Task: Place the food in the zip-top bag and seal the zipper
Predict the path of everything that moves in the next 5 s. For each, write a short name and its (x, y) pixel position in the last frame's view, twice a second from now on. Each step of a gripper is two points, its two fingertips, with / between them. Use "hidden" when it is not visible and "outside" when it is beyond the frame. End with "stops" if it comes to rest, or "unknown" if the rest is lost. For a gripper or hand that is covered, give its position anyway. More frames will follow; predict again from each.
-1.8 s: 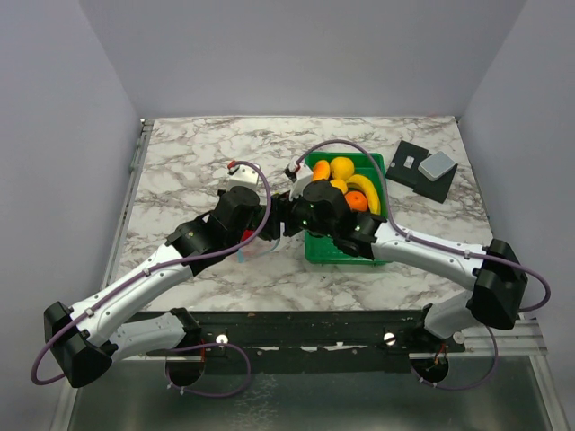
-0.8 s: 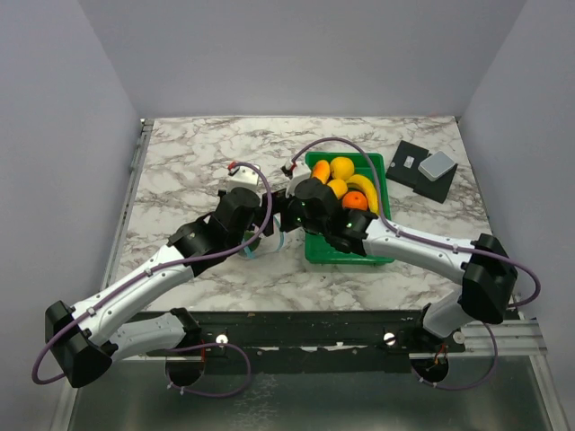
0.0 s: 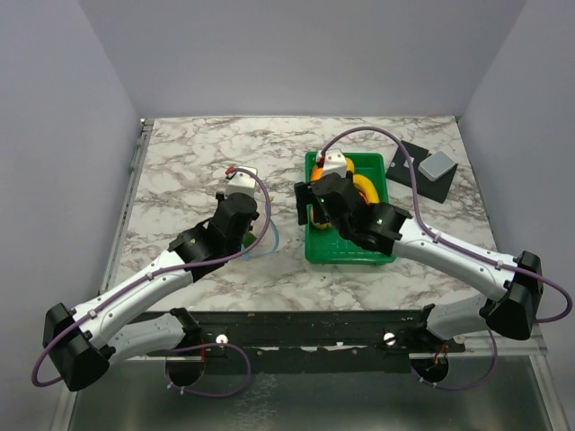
clear zip-top bag: (250, 227) (249, 227) (249, 227) (249, 227) (250, 226) (251, 225) (251, 225) (252, 225) (255, 225) (261, 225) (269, 223)
dark green avocado: (246, 239) (245, 239) (244, 239) (245, 239) (247, 239) (248, 239) (248, 239) (248, 239) (250, 238) (255, 237) (264, 235)
yellow-orange peach: (323, 216) (323, 216) (323, 216) (323, 216) (323, 215) (323, 212) (324, 201) (313, 206) (291, 218) (279, 224) (278, 220)
robot's left gripper: (239, 202)/(239, 202) (238, 201)/(238, 201) (237, 200)/(237, 200) (237, 200)/(237, 200) (239, 200)/(239, 200) (240, 200)/(240, 200) (241, 201)/(241, 201) (243, 202)/(243, 202) (248, 202)/(248, 202) (255, 200)/(255, 200) (266, 201)/(266, 201)
robot's right gripper: (299, 203)/(329, 196) (311, 202)/(341, 201) (314, 206)/(343, 208) (314, 210)/(341, 213) (315, 212)/(337, 214) (316, 210)/(337, 212) (317, 196)/(338, 198) (308, 204)/(326, 203) (287, 219)/(302, 213) (272, 226)/(287, 219) (271, 217)/(288, 213)

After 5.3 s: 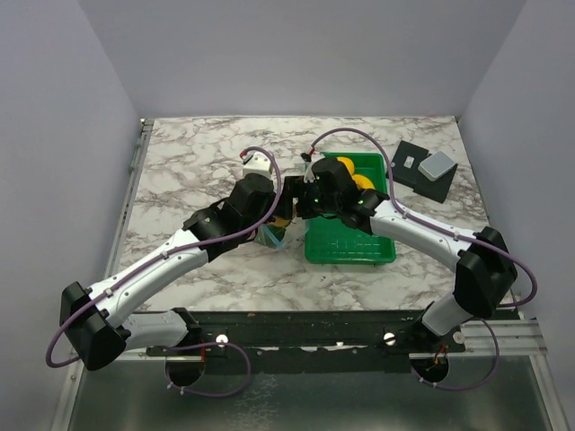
clear zip-top bag: (271, 221) (272, 222) (273, 223) (273, 223) (274, 223) (275, 223) (274, 200) (269, 180) (260, 207) (267, 184) (267, 199)
dark green avocado: (268, 233) (266, 234) (264, 236) (264, 236) (265, 236) (266, 235) hidden hidden hidden (272, 210) (261, 225)
red apple: hidden hidden hidden (266, 225) (267, 225) (267, 224) (267, 205) (262, 188) (250, 223) hidden (260, 210)
yellow-orange peach: (280, 216) (282, 225) (284, 234) (284, 235) (285, 234) (286, 233) (277, 215) (265, 202) (258, 223) (272, 191) (272, 208)
robot's left gripper: (269, 200)/(269, 200) (269, 201)/(269, 201) (268, 201)/(268, 201) (270, 200)/(270, 200) (270, 199)/(270, 199) (270, 199)/(270, 199) (264, 193)/(264, 193) (246, 168)/(246, 168) (244, 207)/(244, 207) (240, 168)/(240, 168) (241, 201)/(241, 201)
robot's right gripper: (273, 212)/(292, 209) (270, 211)/(294, 207) (285, 207)/(310, 204) (303, 232)/(320, 232) (304, 235)/(315, 236) (304, 235)/(309, 235) (300, 209)/(300, 209) (297, 169)/(297, 169) (286, 211)/(286, 211) (290, 165)/(290, 165) (290, 200)/(290, 200)

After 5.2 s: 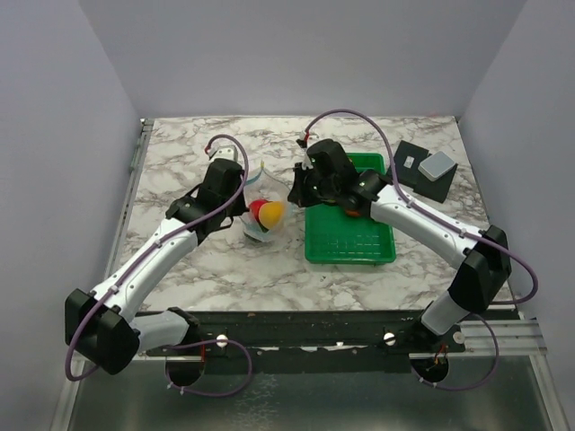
clear zip-top bag: (267, 205) (263, 190) (258, 199) (252, 209) (253, 212) stops
dark green avocado: (256, 232) (251, 222) (239, 227) (228, 233) stops
red apple: (260, 210) (254, 199) (242, 207) (230, 215) hidden hidden hidden hidden hidden hidden hidden
yellow-orange peach: (272, 215) (263, 205) (257, 212) (250, 220) stops
robot's left gripper: (242, 200)/(242, 200) (239, 175)/(239, 175) (241, 180)/(241, 180) (247, 193)/(247, 193) (248, 199)/(248, 199) stops
robot's right gripper: (290, 198)/(290, 198) (287, 183)/(287, 183) (284, 206)/(284, 206) (286, 209)/(286, 209) (291, 198)/(302, 197) (316, 192)/(343, 191) (330, 197)/(361, 197) (337, 201)/(367, 201) (339, 202)/(367, 202) (340, 203)/(365, 203) (339, 202)/(362, 201)

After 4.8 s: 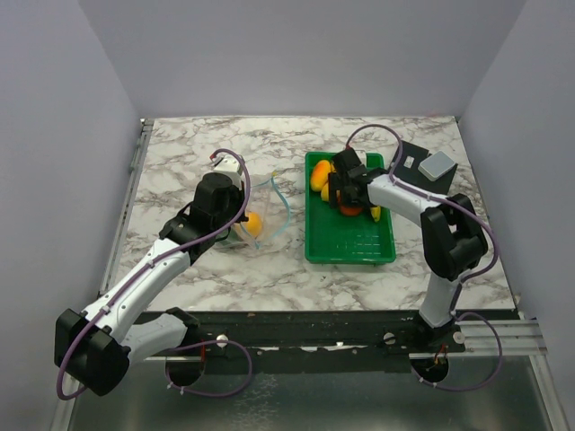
orange: (350, 203) (349, 202) (343, 186) (316, 192) (288, 199) (269, 203) (261, 208) (262, 216) (261, 221) (260, 225) (259, 227)
robot's right gripper: (338, 204)/(365, 204) (341, 201)/(360, 200) (335, 183)/(355, 183) (315, 174)/(332, 172) (284, 196)/(298, 188) (261, 207)/(275, 198) (257, 206)/(274, 198) (256, 202)/(283, 193) (271, 190)/(300, 181) (298, 185)/(329, 176) (317, 178)/(347, 176)

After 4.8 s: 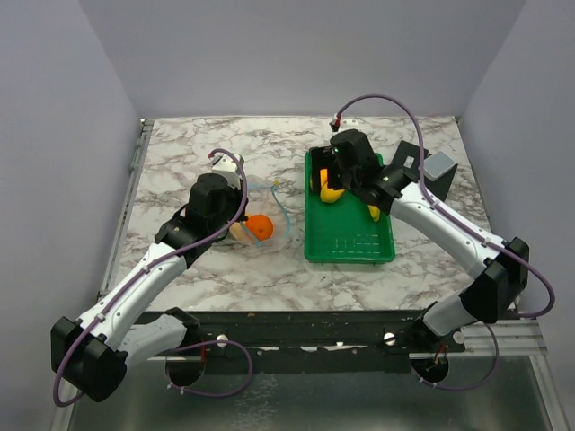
yellow lemon: (332, 191) (332, 191) (332, 191) (332, 191) (333, 191) (336, 193) (336, 190) (326, 185) (299, 200) (275, 207) (264, 204)
robot's right gripper: (313, 177)/(344, 172) (317, 184)/(346, 186) (322, 184)/(348, 194) (326, 184)/(350, 197) (328, 185)/(348, 196) (331, 186)/(344, 194) (334, 182)/(348, 190) (322, 178)/(335, 182) (294, 198)/(306, 196) (268, 211)/(280, 207) (257, 204)/(270, 200)

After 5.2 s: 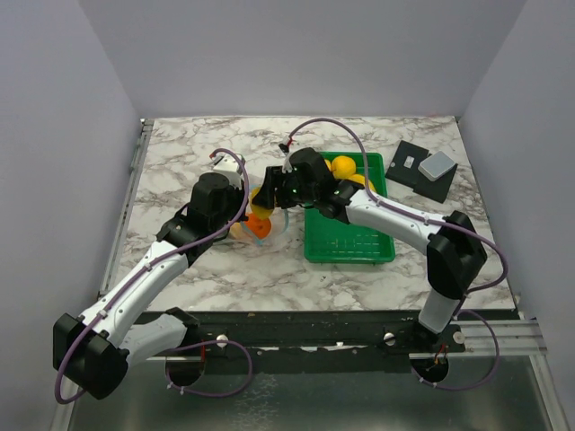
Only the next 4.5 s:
clear zip-top bag: (256, 215) (254, 214) (254, 214) (254, 214) (254, 215) (254, 215) (255, 214) (256, 212) (259, 214) (270, 229)
dark green avocado: hidden hidden hidden hidden hidden hidden hidden hidden (237, 237) (253, 252)
red apple: hidden hidden hidden hidden hidden hidden hidden hidden (249, 210) (265, 227)
yellow-orange peach: (241, 228) (240, 227) (240, 227) (239, 227) (238, 227) (238, 227) (243, 224) (248, 221) (253, 222) (262, 238)
orange: (258, 226) (257, 222) (256, 225) (253, 228) (251, 230) (249, 231) (253, 229) (256, 228) (260, 231) (269, 249)
yellow lemon: (261, 203) (261, 205) (273, 214) (272, 219) (271, 223) (270, 227) (272, 224) (274, 221) (274, 223) (270, 238)
robot's left gripper: (247, 198)/(247, 198) (247, 198)/(247, 198) (247, 198)/(247, 198) (247, 198)/(247, 198) (247, 198)/(247, 198) (247, 198)/(247, 198) (245, 199)/(245, 199) (243, 194)/(243, 194) (246, 193)/(246, 193) (258, 207)/(258, 207)
robot's right gripper: (256, 200)/(270, 198) (249, 190)/(270, 190) (253, 194)/(275, 193) (274, 204)/(290, 203) (274, 211)/(286, 210) (270, 208)/(277, 208) (276, 207)/(276, 207) (283, 196)/(283, 196) (280, 198)/(280, 198) (284, 207)/(284, 207)

